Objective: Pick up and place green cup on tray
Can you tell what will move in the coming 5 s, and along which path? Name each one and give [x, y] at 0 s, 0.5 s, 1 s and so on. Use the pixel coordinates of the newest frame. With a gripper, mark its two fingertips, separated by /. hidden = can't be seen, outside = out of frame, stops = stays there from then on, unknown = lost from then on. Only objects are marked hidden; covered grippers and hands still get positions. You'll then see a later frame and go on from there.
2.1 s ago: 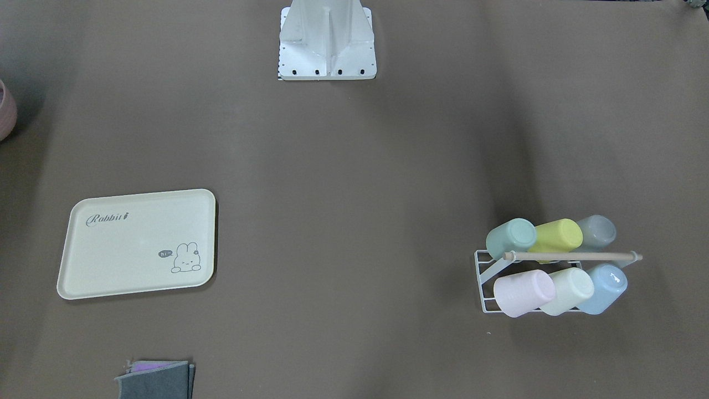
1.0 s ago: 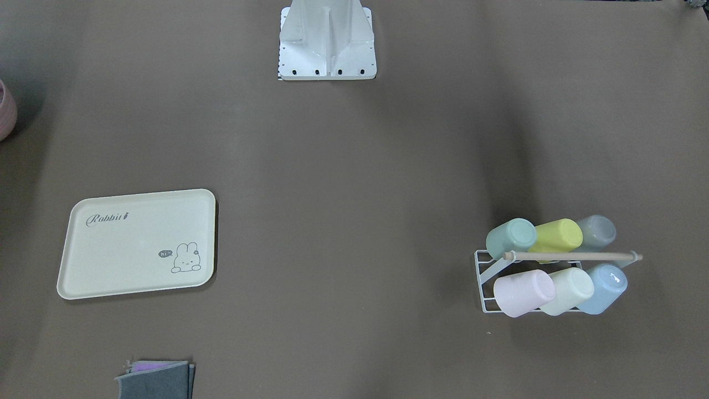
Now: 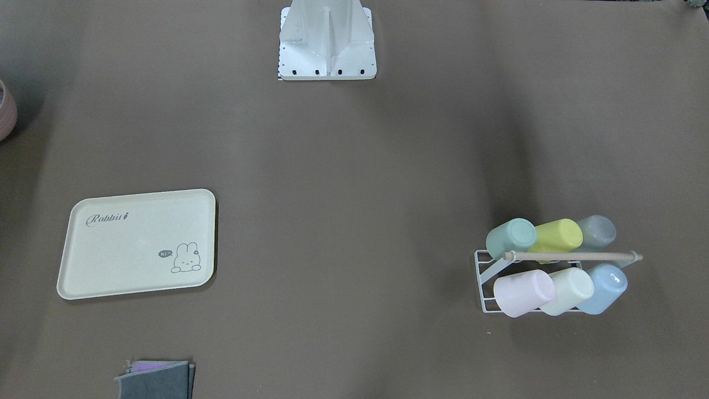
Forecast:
robot's left gripper: outside outside outside outside outside outside [638, 144]/[597, 153] [551, 133]/[506, 132] [507, 141]/[461, 123] [487, 160]/[457, 139] [491, 180]/[497, 165]
robot's right gripper: outside outside outside outside [20, 231]/outside [60, 250]/[20, 254] [64, 253]/[34, 257] [61, 255]/[44, 257] [66, 254]/[48, 256] [70, 253]/[54, 256] [65, 254]/[60, 255]

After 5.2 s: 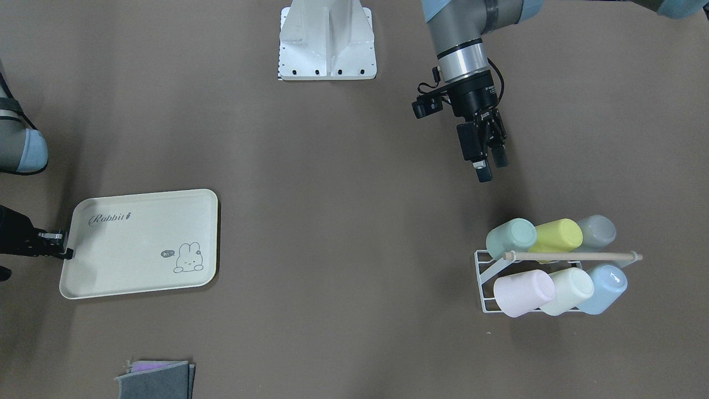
white rabbit tray: [141, 244] [166, 242] [192, 240] [240, 230] [310, 211] [337, 199] [336, 193] [334, 194] [332, 194] stops
robot's left gripper: [485, 185]/[505, 172] [482, 196]/[510, 182] [481, 201]/[510, 186] [486, 208]/[517, 193] [487, 217]/[519, 201] [493, 234]/[526, 215] [499, 243]/[532, 223] [500, 251]/[534, 230] [498, 256]/[532, 235] stops
robot's right gripper: [64, 254]/[62, 255] [68, 255]/[67, 255] [91, 252]/[89, 252] [176, 233]/[174, 233] [255, 209]/[253, 209] [265, 203]/[264, 203] [265, 201]/[264, 201] [263, 203]/[261, 203] stops

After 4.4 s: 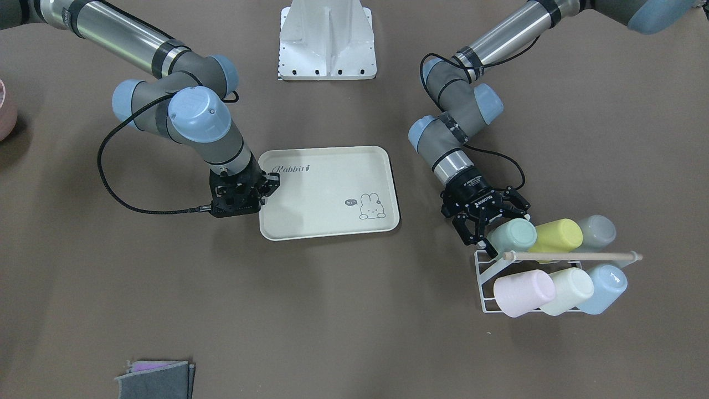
mint green cup: [511, 238] [510, 238] [510, 237] [511, 237] [513, 237] [516, 235] [517, 232] [515, 224] [519, 216] [523, 209] [523, 199]
robot's left gripper: [497, 257]/[532, 236] [497, 258]/[531, 237] [500, 259]/[530, 241] [503, 258]/[529, 243] [506, 259]/[532, 243] [510, 256]/[536, 240] [510, 251]/[536, 236] [508, 241]/[535, 227] [509, 232]/[537, 218] [516, 226]/[546, 212] [521, 214]/[552, 202]
robot's right gripper: [259, 201]/[257, 201] [258, 201]/[256, 201] [262, 200]/[252, 201] [261, 203]/[223, 206] [181, 230]/[136, 236] [40, 235]/outside outside outside outside outside outside

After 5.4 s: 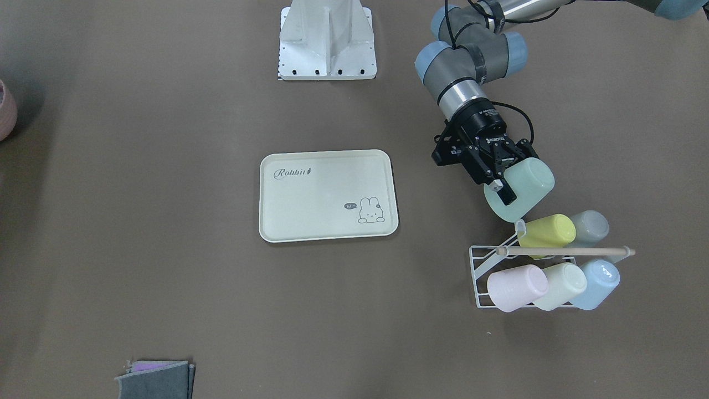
mint green cup: [520, 190] [462, 192] [405, 193] [350, 194] [329, 192] [322, 188] [315, 185] [312, 183] [311, 183] [308, 186] [305, 191]
robot's left gripper: [515, 203]/[542, 197] [459, 204]/[476, 207] [402, 209]/[400, 211] [354, 217]/[337, 205] [326, 210]/[305, 191] [314, 204]/[296, 181] [314, 202]/[297, 180] [313, 201]/[297, 179] stops

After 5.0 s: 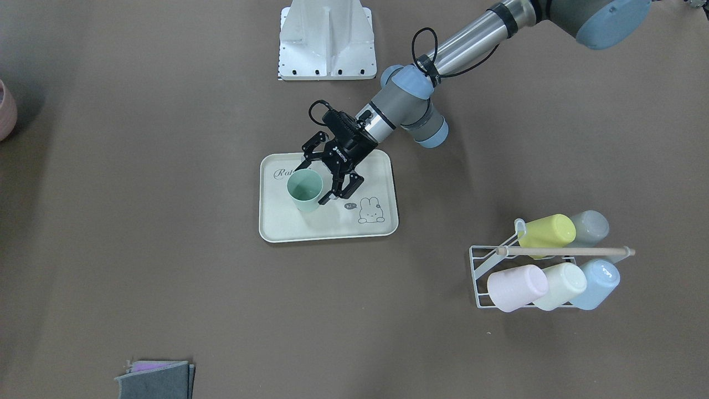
robot's left gripper: [316, 202]/[295, 174] [306, 193]/[285, 162] [297, 188]/[274, 156] [303, 199]/[267, 170] [373, 215]/[319, 205] [597, 296]/[513, 293] outside outside outside outside outside

